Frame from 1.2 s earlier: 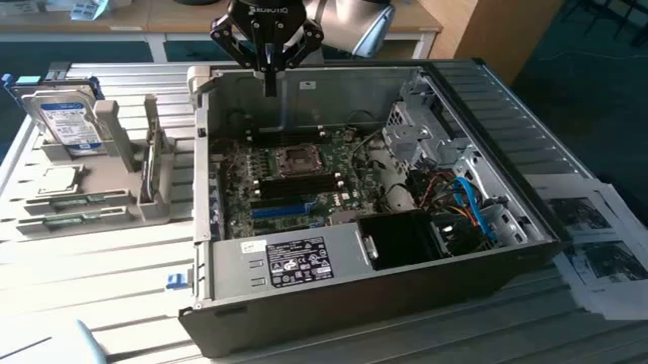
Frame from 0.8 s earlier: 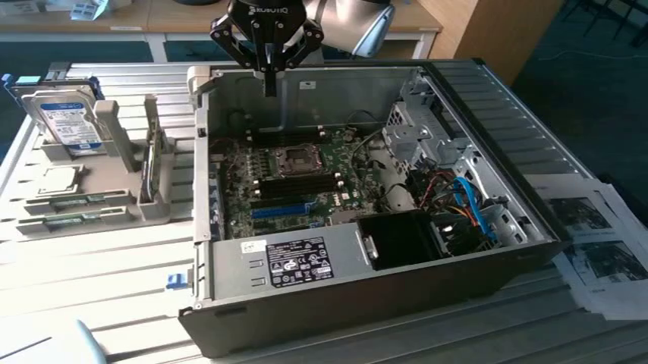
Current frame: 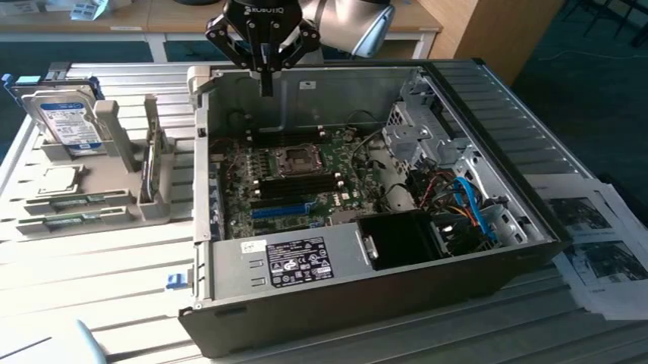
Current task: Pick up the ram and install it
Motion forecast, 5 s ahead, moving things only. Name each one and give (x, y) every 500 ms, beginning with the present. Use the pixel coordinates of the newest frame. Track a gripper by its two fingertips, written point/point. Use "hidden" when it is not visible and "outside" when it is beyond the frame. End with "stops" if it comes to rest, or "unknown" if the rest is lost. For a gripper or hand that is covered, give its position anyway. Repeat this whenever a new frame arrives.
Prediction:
black robot gripper: (264, 96)/(270, 96) (260, 96)/(266, 96) (255, 97)/(261, 97) (251, 97)/(256, 97) (246, 97)/(251, 97) (240, 97)/(245, 97) (233, 97)/(239, 97) (227, 98)/(233, 98) (220, 98)/(226, 98) (213, 99)/(219, 99) (206, 99)/(212, 99)

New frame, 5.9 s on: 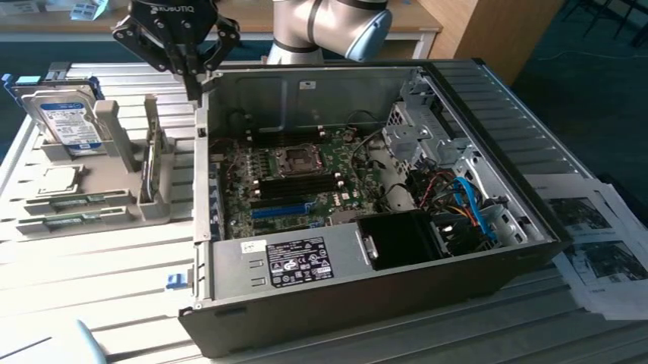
black robot gripper: (192, 100)/(198, 99) (184, 100)/(191, 100) (175, 100)/(182, 100) (166, 101)/(172, 101) (158, 102)/(164, 101) (144, 102)/(151, 102) (133, 103)/(140, 103) (118, 105)/(126, 104) (103, 106)/(110, 105) (89, 107)/(96, 106) (77, 108)/(85, 107)

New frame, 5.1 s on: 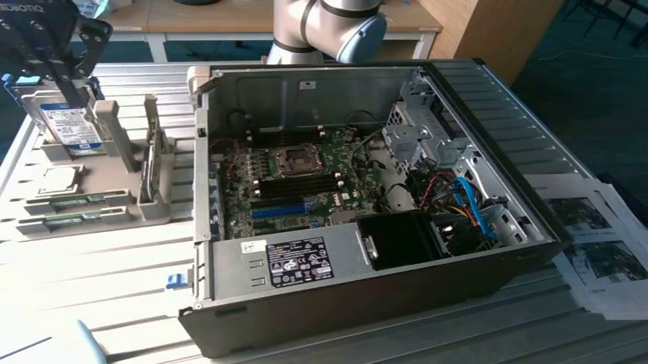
black robot gripper: (75, 108)/(83, 107) (61, 109)/(69, 108) (48, 109)/(56, 109) (36, 110)/(44, 110) (22, 112)/(30, 111) (16, 113)/(26, 112) (15, 113)/(24, 112) (15, 111)/(24, 110) (16, 110)/(25, 109) stops

